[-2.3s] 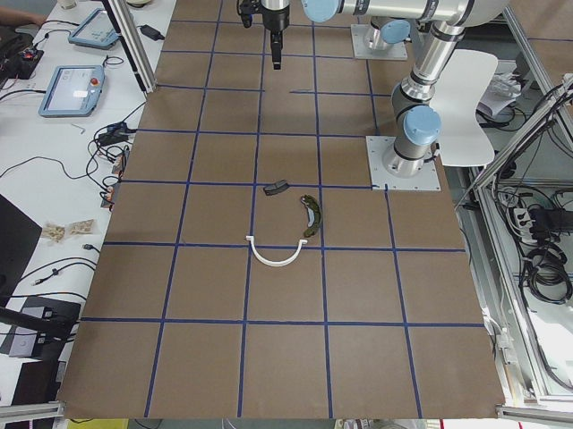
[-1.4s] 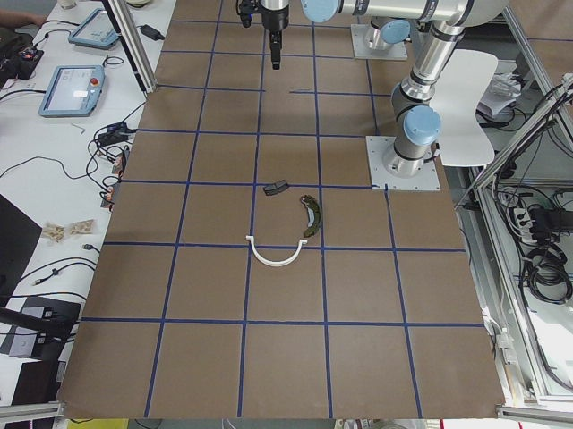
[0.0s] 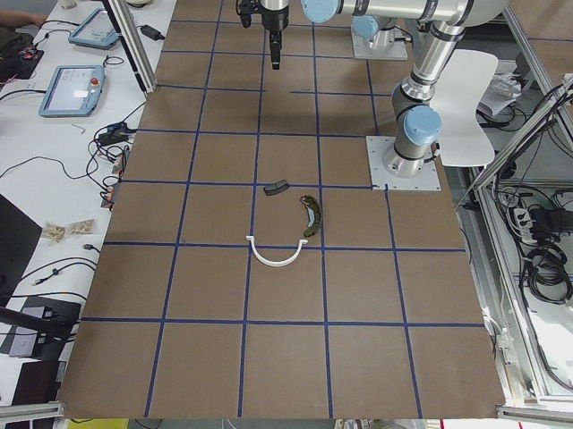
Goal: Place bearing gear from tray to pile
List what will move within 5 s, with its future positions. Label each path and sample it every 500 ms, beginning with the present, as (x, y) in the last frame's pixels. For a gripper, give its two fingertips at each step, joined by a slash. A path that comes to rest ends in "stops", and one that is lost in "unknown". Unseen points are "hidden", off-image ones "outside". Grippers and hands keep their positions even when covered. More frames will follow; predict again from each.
robot's right gripper: outside outside outside outside outside outside outside outside outside outside (273, 27)/(272, 23)

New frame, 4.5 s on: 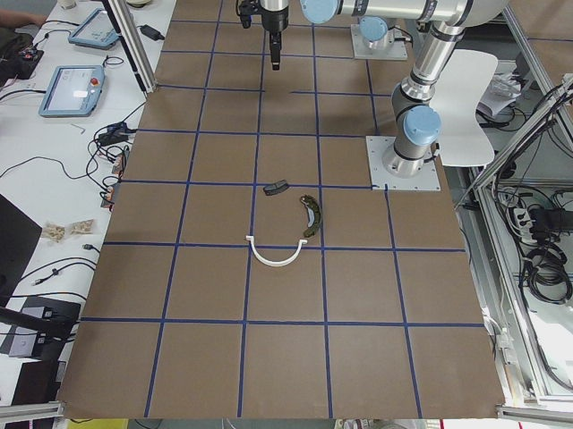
small black bearing gear: hidden hidden hidden (264, 84) (268, 92) stops
robot's left gripper: (276, 70)/(276, 51) (276, 70)/(276, 51) (276, 70)/(276, 51) (276, 70)/(276, 51) (274, 70)/(274, 51) (262, 66)/(263, 48) (264, 76)/(263, 61) (268, 87)/(268, 73) (269, 93)/(269, 79) (270, 96)/(270, 84) (268, 97)/(268, 88)
robot's right gripper: outside (273, 26)/(273, 22) (263, 66)/(264, 62) (263, 83)/(265, 78) (262, 57)/(264, 44) outside outside outside outside stops

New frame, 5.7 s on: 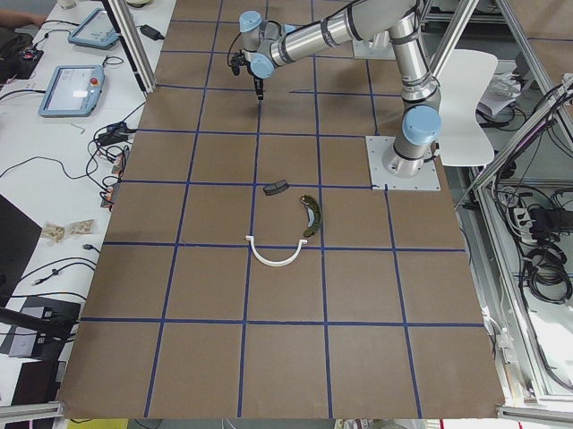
small black bearing gear: (261, 98) (259, 133) (258, 168) (261, 191) (266, 212) stops
small black bearing gear: hidden hidden (269, 49) (269, 67) (269, 88) stops
robot's left gripper: (259, 101)/(259, 97) (255, 127)/(256, 122) (261, 176)/(262, 171) (268, 210)/(269, 205) (260, 213)/(265, 195) (246, 171)/(252, 152) (248, 136)/(253, 119) (258, 112)/(261, 96) (265, 100)/(266, 85) (267, 96)/(267, 82) (270, 96)/(269, 83)
robot's right gripper: outside (282, 4)/(281, 1) (271, 50)/(272, 47) (269, 79)/(271, 76) (269, 84)/(272, 80) (258, 63)/(266, 54) (258, 11)/(265, 2) outside outside outside outside

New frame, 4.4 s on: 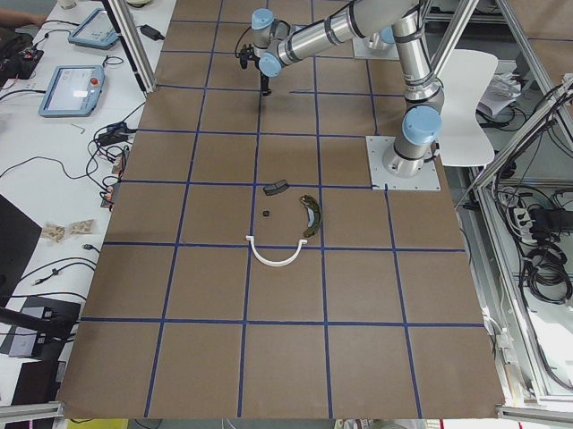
small black bearing gear: (269, 90) (269, 90) (269, 90) (268, 104) (265, 128) (263, 152) (261, 175) (260, 198) (261, 203) (263, 206) (264, 208)
robot's left gripper: (265, 95)/(265, 80) (270, 96)/(269, 83) (270, 93)/(269, 88) (265, 92)/(265, 89) (260, 118)/(261, 114) (266, 159)/(268, 154) (265, 189)/(266, 184) (262, 201)/(263, 196) (264, 210)/(266, 204) (264, 211)/(267, 200) (256, 180)/(262, 162)

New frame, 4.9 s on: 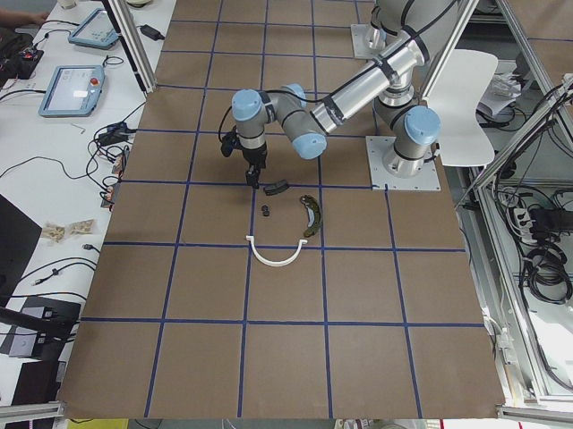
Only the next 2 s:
robot's left gripper: (258, 193)/(264, 174) (254, 122)/(258, 105) (266, 73)/(268, 55) (272, 65)/(274, 47) (275, 69)/(275, 50)

